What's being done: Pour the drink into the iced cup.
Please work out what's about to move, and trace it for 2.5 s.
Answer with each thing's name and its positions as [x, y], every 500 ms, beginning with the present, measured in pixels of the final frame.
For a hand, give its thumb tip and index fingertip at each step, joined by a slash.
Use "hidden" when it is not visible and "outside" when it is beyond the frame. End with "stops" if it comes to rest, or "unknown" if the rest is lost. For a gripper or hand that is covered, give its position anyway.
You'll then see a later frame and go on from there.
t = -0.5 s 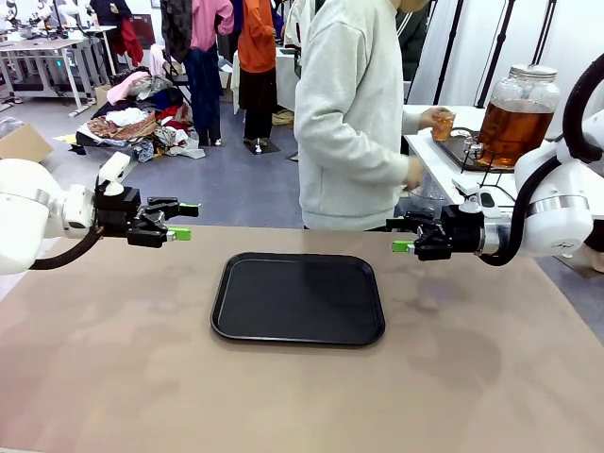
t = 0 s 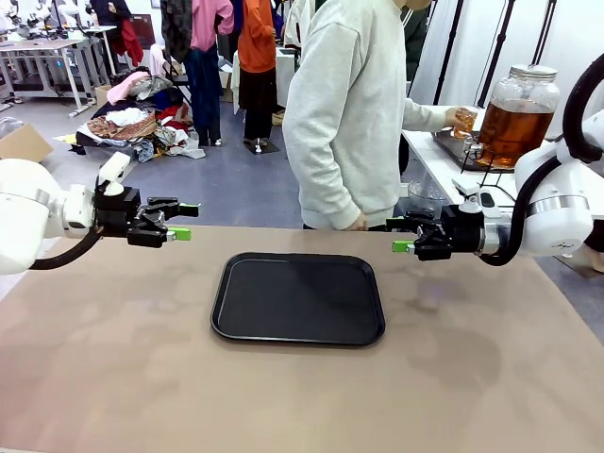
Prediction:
clear cup of amber drink: [463, 123] [466, 128] [468, 133] stops
hand on the left: [366, 226]/[361, 232] [364, 226]/[359, 232] [361, 226]/[357, 231] [364, 223]/[358, 229] [369, 218]/[363, 226] [374, 212]/[367, 222]

